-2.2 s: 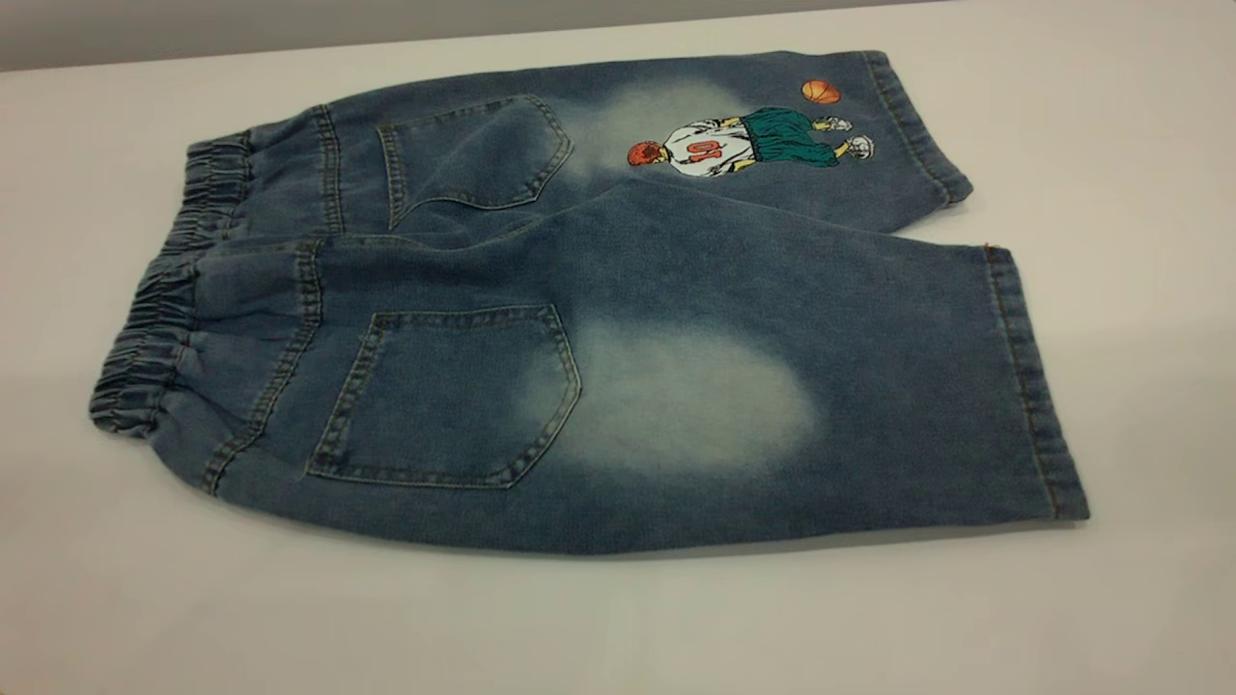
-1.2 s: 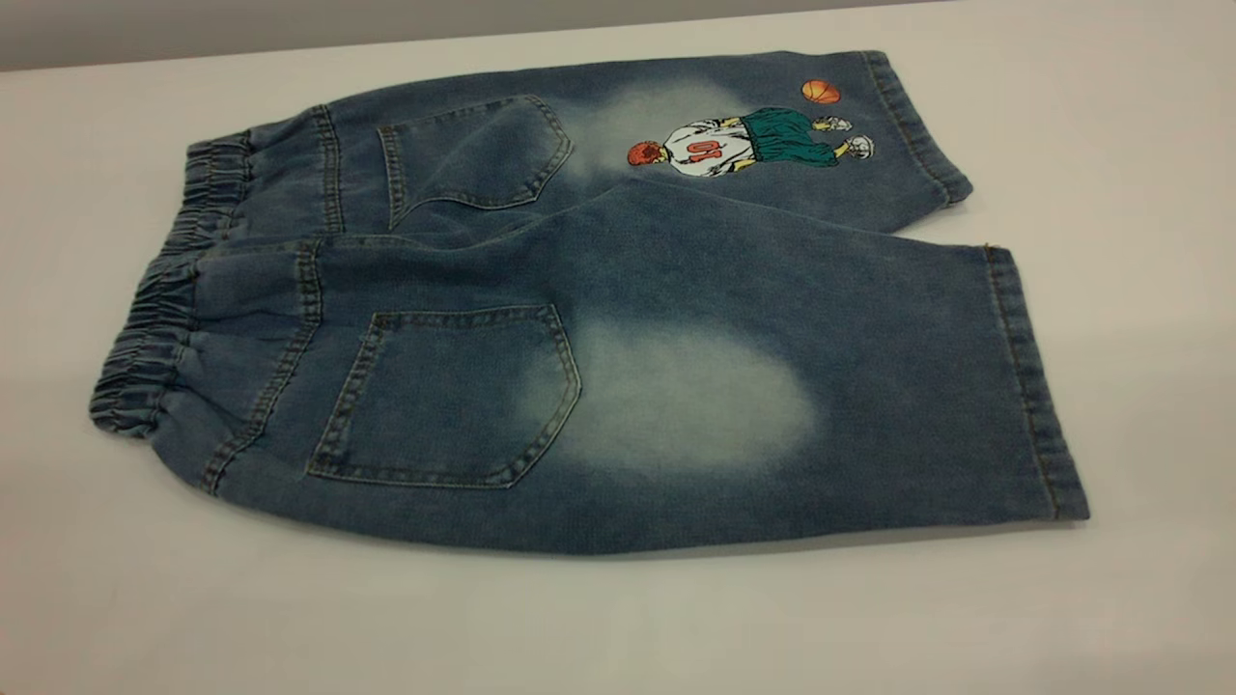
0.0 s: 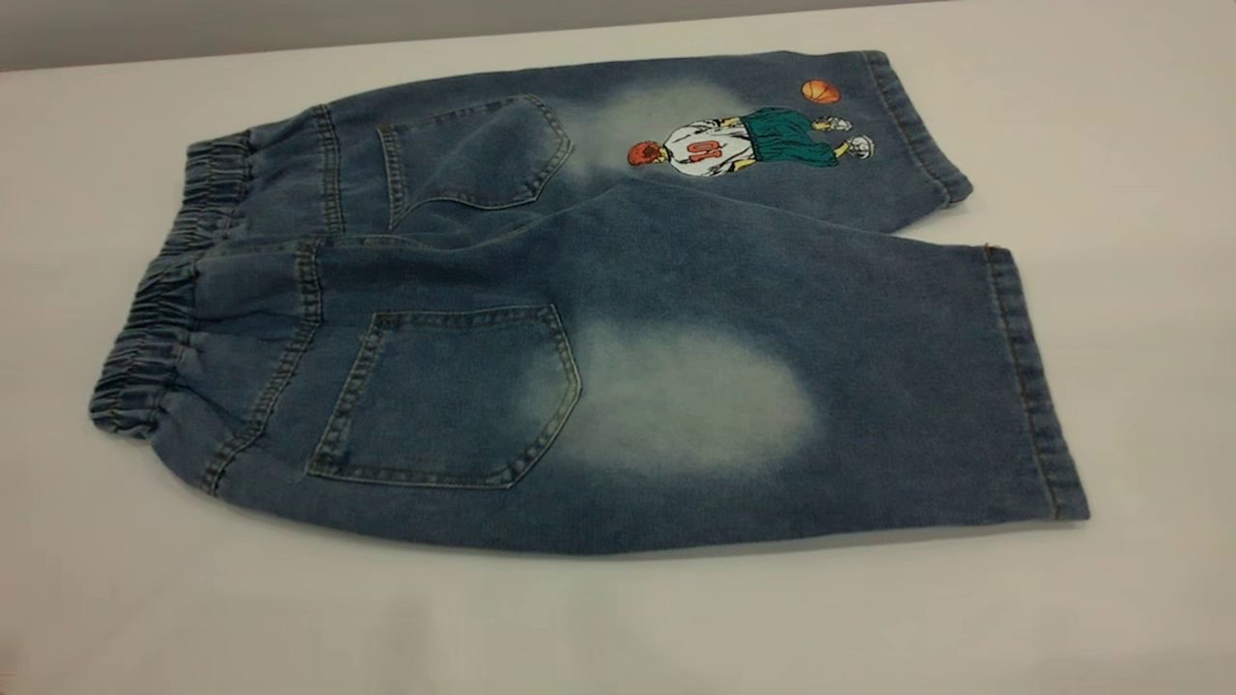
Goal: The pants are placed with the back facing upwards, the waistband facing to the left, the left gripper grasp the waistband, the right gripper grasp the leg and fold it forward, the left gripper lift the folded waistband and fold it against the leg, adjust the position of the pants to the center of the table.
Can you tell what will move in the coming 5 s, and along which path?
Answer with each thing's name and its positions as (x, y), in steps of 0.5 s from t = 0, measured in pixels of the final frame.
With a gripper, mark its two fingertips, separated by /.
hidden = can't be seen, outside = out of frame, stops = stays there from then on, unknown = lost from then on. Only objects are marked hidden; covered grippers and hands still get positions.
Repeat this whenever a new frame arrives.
right gripper: outside outside (1070, 32)/(1141, 82) (969, 215)/(1050, 285) (1088, 347)/(1174, 414) (1076, 429)/(1155, 506) (1033, 437)/(1100, 523) (1005, 427)/(1057, 518) (1013, 440)/(1045, 506) (1026, 459)/(1039, 488) (1002, 411)/(1013, 442)

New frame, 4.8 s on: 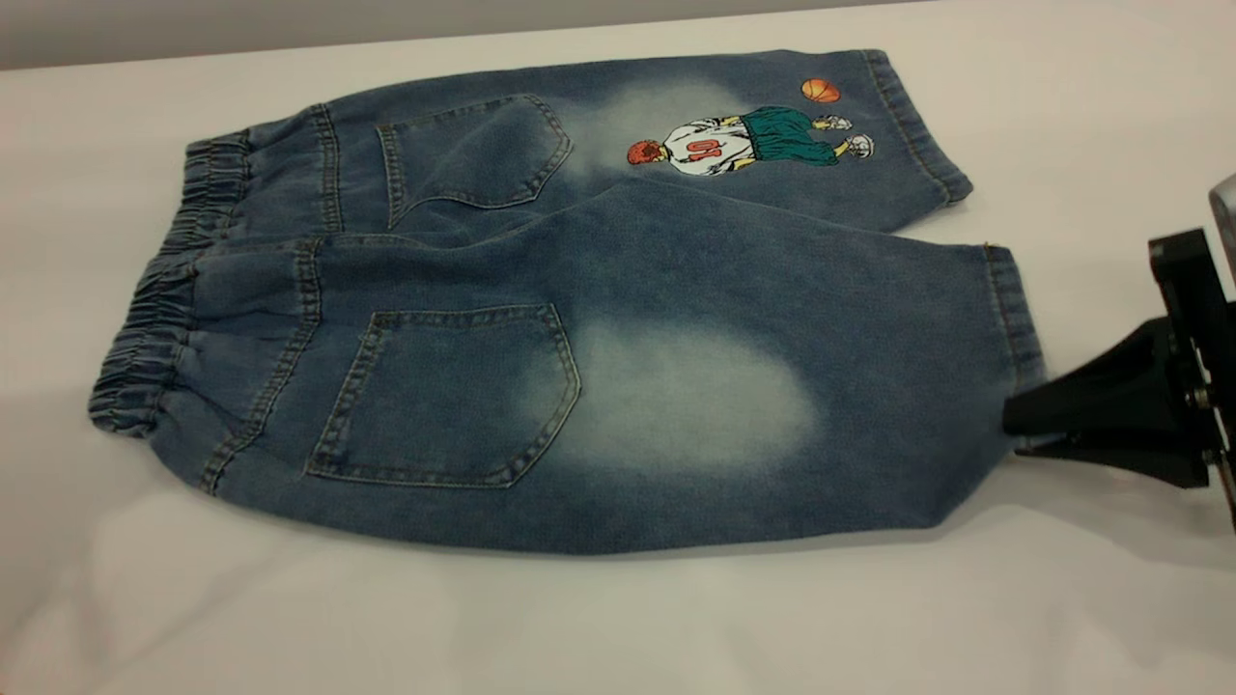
blue denim pants: (581, 309) (580, 307) (579, 307) (579, 307) (579, 307) (576, 307) (567, 303) (562, 275) (573, 218) (601, 161) (599, 140)
left gripper: outside (29, 199)/(0, 222) (120, 350)/(86, 275) (165, 387)/(152, 311) (180, 388)/(172, 316) (179, 394)/(171, 343) (167, 394)/(161, 371) (167, 306)/(162, 287) (177, 183)/(173, 166) (204, 126)/(200, 110) (247, 93)/(249, 81)
right gripper: (1004, 415)/(1016, 446) (997, 402)/(1008, 435) (997, 405)/(1008, 440) (997, 405)/(1008, 440) (997, 405)/(1008, 440) (997, 405)/(1008, 440) (990, 380)/(1000, 415) (989, 306)/(996, 339) (1008, 193)/(1015, 222) (1032, 61)/(1042, 87) (944, 38)/(959, 69)

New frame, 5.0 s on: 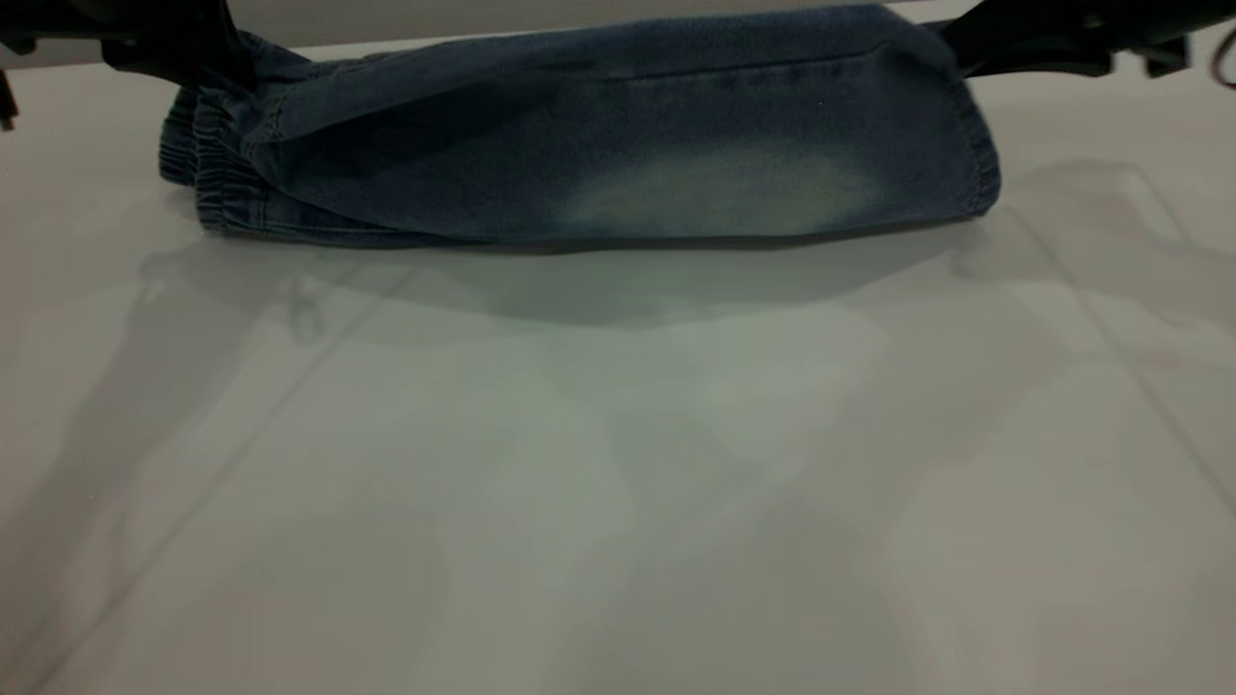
blue denim pants: (599, 139) (599, 116) (599, 116) (590, 117) (569, 121) (554, 124) stops
left gripper: (251, 91)/(253, 79) (281, 85)/(285, 74) (299, 94)/(303, 82) (287, 86)/(308, 77) (236, 59)/(296, 53) (153, 31)/(247, 35) (27, 10)/(135, 31) outside outside (146, 93)/(211, 69) (194, 121)/(256, 106)
right gripper: (937, 37)/(952, 68) (924, 26)/(935, 54) (944, 39)/(956, 63) (953, 37)/(977, 58) (946, 15)/(1000, 35) (929, 0)/(1004, 15) (902, 0)/(978, 3) (915, 0)/(991, 0) outside outside outside

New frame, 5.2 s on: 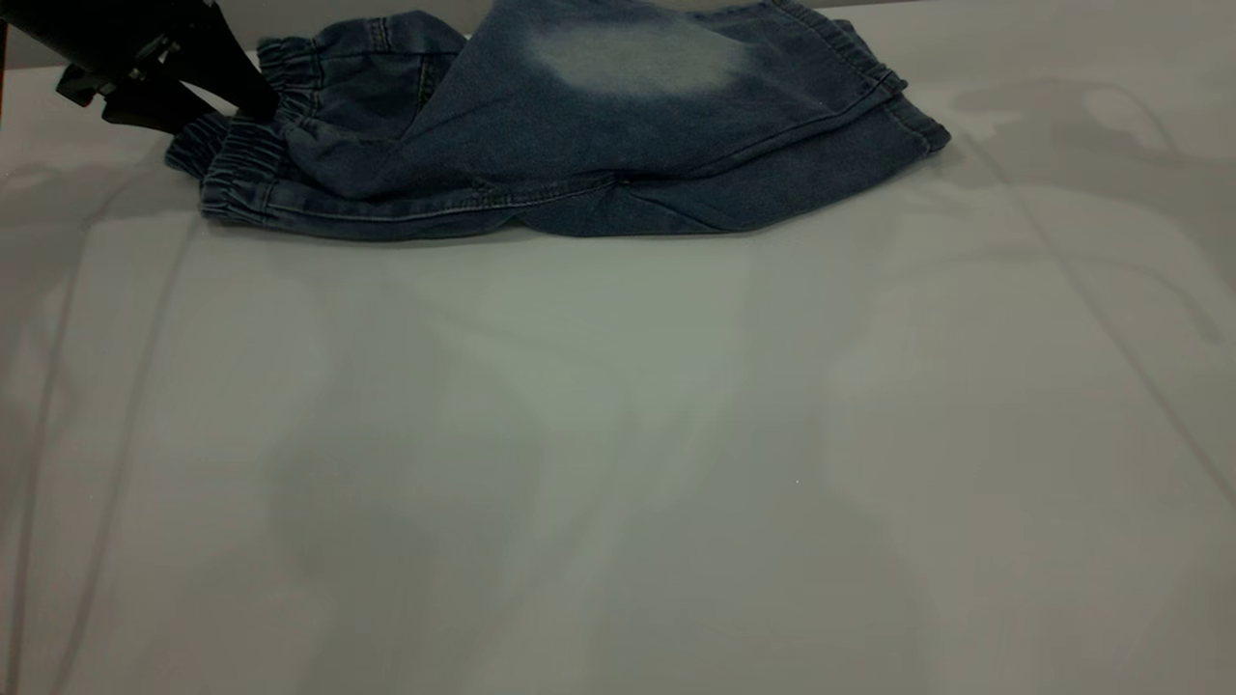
blue denim pants: (554, 124) (555, 124) (556, 124) (556, 121) (555, 113) (566, 111) (596, 125) (618, 127) (646, 128) (677, 129) (682, 128)
left gripper: (209, 129)/(270, 118) (231, 125)/(273, 121) (260, 113)/(273, 107) (255, 82)/(267, 74) (247, 50)/(259, 42) outside outside outside outside outside outside
right gripper: outside outside outside (769, 79)/(849, 76) (766, 148)/(841, 138) (733, 148)/(809, 137) (718, 95)/(800, 87) outside (723, 109)/(802, 96) (740, 137)/(815, 120) (750, 165)/(825, 146)

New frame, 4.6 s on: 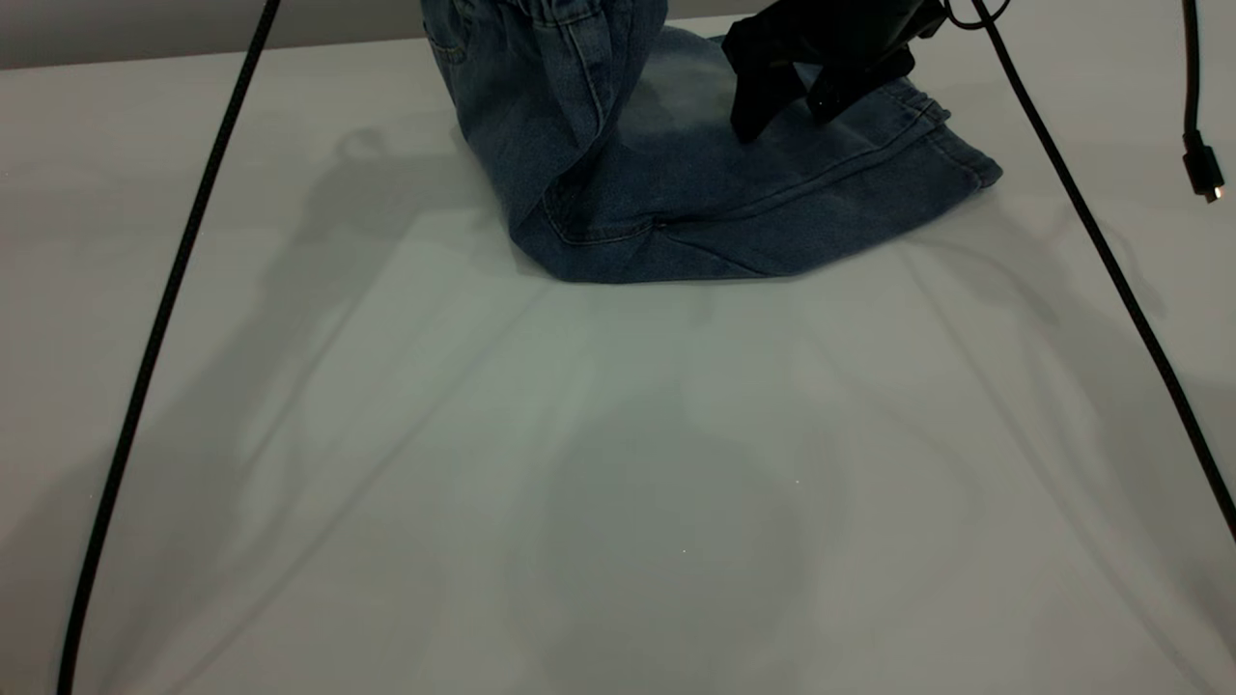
blue denim pants: (682, 129) (682, 127) (697, 123) (715, 120) (750, 123) (783, 125) (796, 127) stops
left gripper: outside outside outside outside outside (800, 31)/(817, 24) (811, 50)/(829, 40) (804, 68)/(823, 56) (796, 87)/(817, 72) (810, 77)/(815, 48) (826, 58)/(812, 19)
right gripper: (745, 139)/(819, 122) (753, 167)/(828, 147) (788, 87)/(865, 66) (813, 29)/(892, 8) outside outside outside outside outside outside outside

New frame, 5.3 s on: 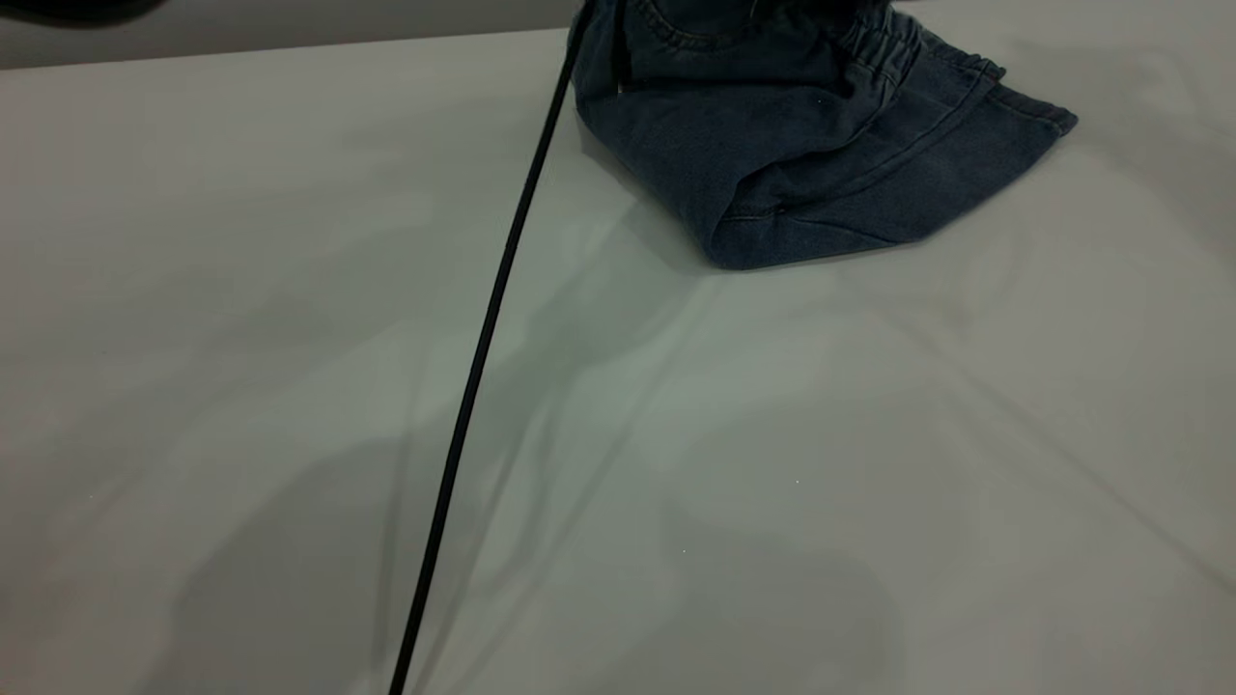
blue denim pants: (803, 122) (800, 122) (800, 123) (790, 131) (740, 167) (720, 181) (720, 180) (724, 185) stops
left gripper: (836, 39)/(811, 0) outside outside (798, 132)/(745, 85) (664, 181)/(606, 125) (644, 174)/(587, 113) (699, 129)/(647, 68) (702, 161)/(642, 105) (704, 192)/(637, 142) (701, 189)/(633, 143) outside

